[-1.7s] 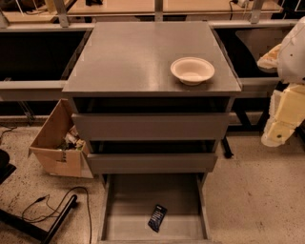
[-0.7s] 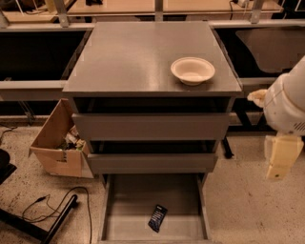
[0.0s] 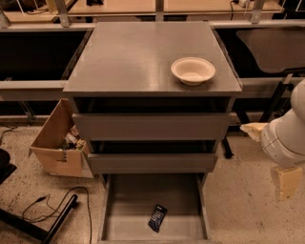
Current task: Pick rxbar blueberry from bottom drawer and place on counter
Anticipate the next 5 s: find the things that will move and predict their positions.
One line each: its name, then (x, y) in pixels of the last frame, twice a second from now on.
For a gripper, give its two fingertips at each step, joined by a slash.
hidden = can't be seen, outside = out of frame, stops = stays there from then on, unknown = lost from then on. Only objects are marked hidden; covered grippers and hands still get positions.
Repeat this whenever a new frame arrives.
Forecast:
robot gripper: (241, 128)/(282, 199) (231, 136)/(274, 201) (221, 143)/(265, 202) (202, 162)/(246, 207) (195, 172)/(235, 212) (179, 176)/(217, 211) (164, 180)/(199, 211) (151, 185)/(184, 212) (146, 190)/(178, 212) (144, 195)/(176, 214) (145, 199)/(176, 217)

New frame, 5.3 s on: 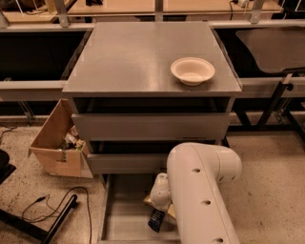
dark blue rxbar: (157, 218) (157, 218) (157, 218) (157, 218) (156, 219) (153, 219) (152, 219) (152, 211) (151, 198) (149, 185) (149, 173)
robot gripper: (144, 201)/(176, 219) (142, 206)/(172, 222) (139, 211)/(169, 225) (140, 211)/(168, 225) (142, 213)/(165, 224) (144, 215)/(161, 222) (145, 215)/(159, 221) (145, 207)/(159, 213) (143, 195)/(158, 200) (142, 182)/(158, 187) (142, 169)/(158, 173)

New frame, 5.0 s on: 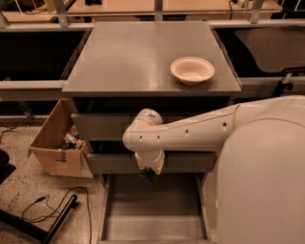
dark blue rxbar: (149, 173) (150, 168) (149, 163) (142, 142) (138, 112) (139, 80) (134, 56) (117, 56) (110, 58) (108, 62) (112, 66)
robot gripper: (142, 169)/(158, 173) (143, 163)/(160, 168) (142, 159)/(159, 165) (134, 138)/(152, 142) (130, 107)/(150, 111) (130, 74)/(151, 78) (127, 51)/(147, 56) (109, 50)/(128, 55) (103, 53)/(122, 58) (100, 54)/(120, 60) (101, 54)/(126, 63)

